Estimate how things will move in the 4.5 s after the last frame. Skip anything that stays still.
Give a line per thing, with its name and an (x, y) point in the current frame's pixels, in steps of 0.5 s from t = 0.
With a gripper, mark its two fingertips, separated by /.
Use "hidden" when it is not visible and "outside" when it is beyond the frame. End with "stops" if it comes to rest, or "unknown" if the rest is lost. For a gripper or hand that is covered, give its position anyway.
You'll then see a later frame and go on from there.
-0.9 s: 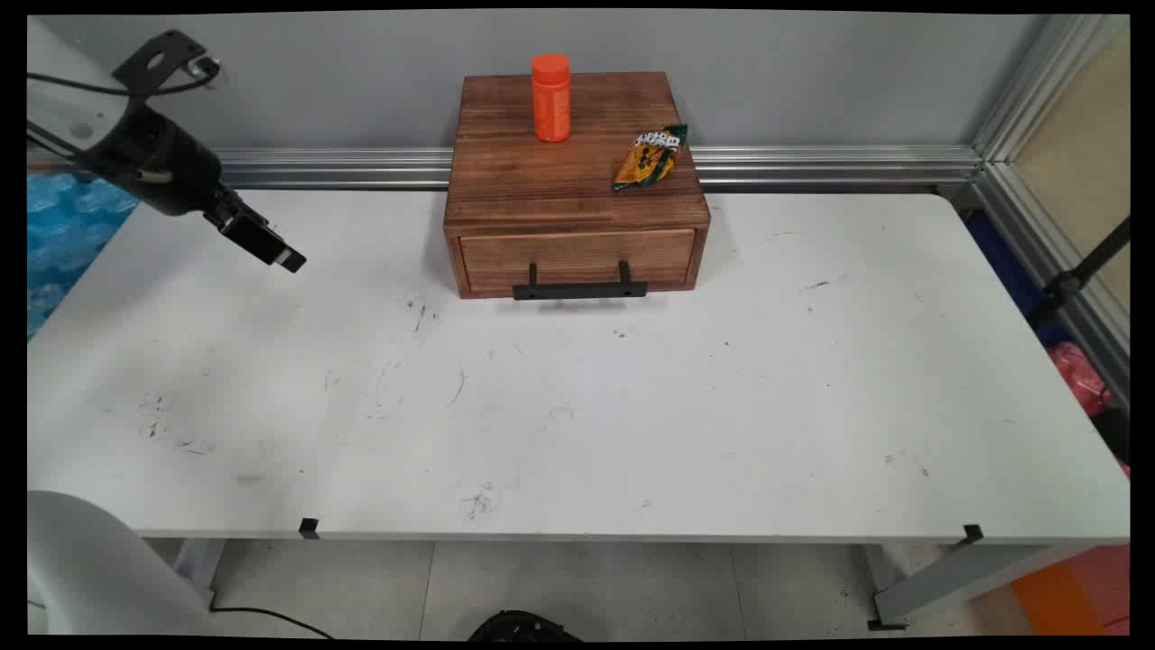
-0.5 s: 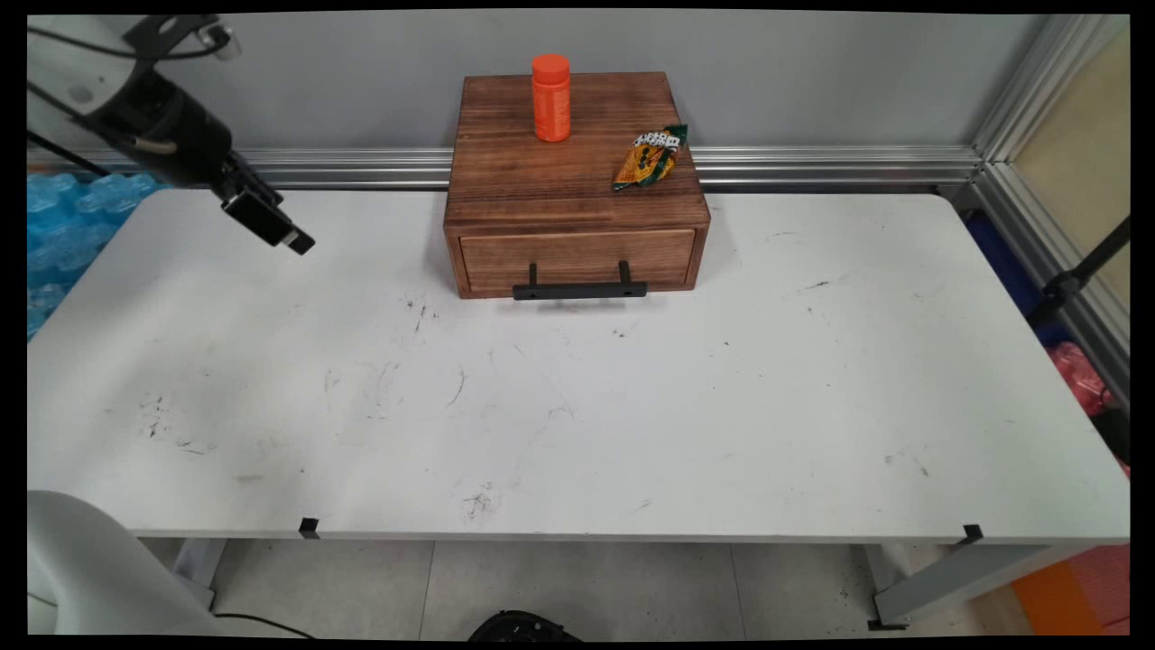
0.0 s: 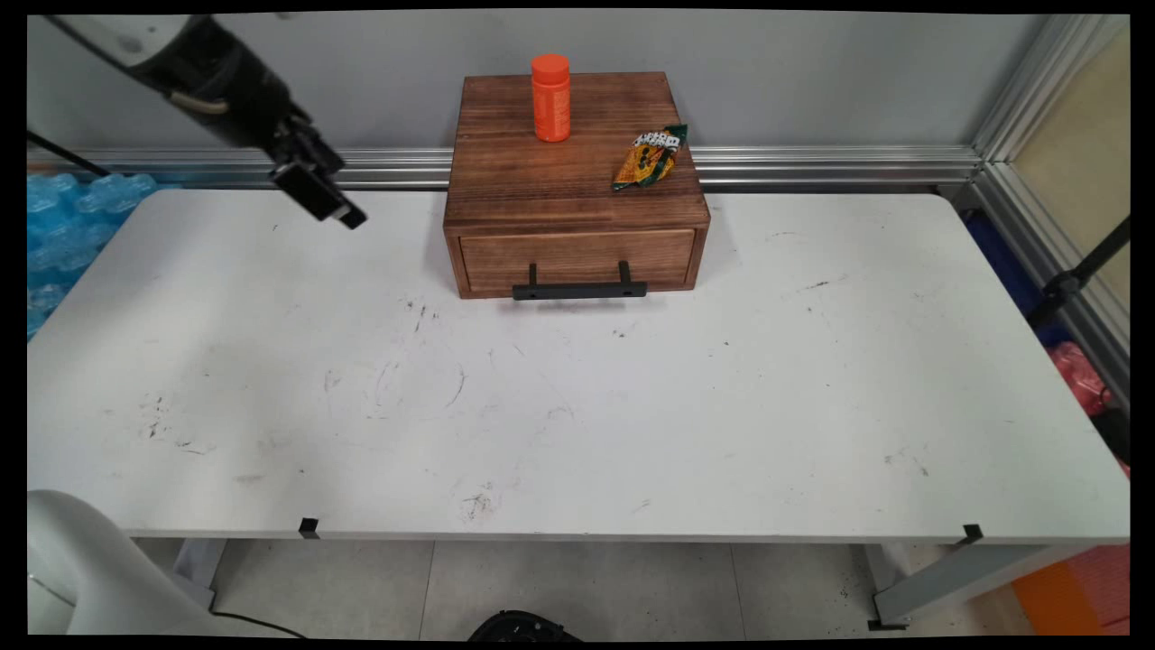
wooden drawer with black handle: (577, 258) (577, 258) (577, 258) (577, 258) (577, 258) (578, 262) (579, 275) (579, 288) (581, 303) (584, 321)
blue snack packet: hidden hidden hidden hidden hidden hidden hidden (561, 240) (563, 261) (565, 284)
black robot gripper: (357, 222)/(346, 200) (442, 225)/(433, 200) (511, 260)/(506, 228) (547, 304)/(544, 263) (562, 332)/(558, 284) (572, 360)/(566, 305) (572, 389)/(566, 328) (572, 419)/(565, 351) (574, 462)/(565, 387) (581, 504)/(572, 423)

